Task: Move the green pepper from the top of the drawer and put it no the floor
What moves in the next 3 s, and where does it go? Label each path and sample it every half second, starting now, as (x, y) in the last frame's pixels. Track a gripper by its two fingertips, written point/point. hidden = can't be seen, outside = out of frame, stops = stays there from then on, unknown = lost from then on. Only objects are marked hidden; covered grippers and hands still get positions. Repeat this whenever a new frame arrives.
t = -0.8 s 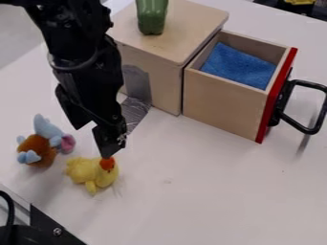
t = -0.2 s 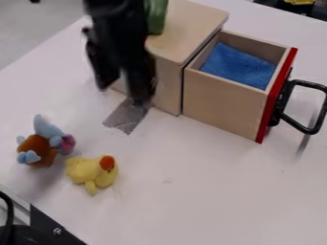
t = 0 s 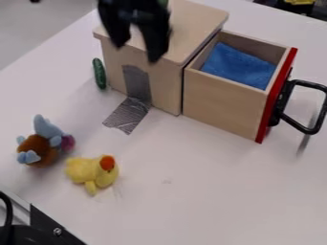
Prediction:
green pepper: (152, 14) (152, 14) (152, 14) (153, 18) (164, 31) (165, 143) (144, 214)
black robot gripper: (119, 47)/(153, 62) outside (132, 17)/(171, 19) (135, 25)/(173, 29) (147, 39)/(185, 46) (149, 141)/(185, 163) (130, 209)/(158, 236)

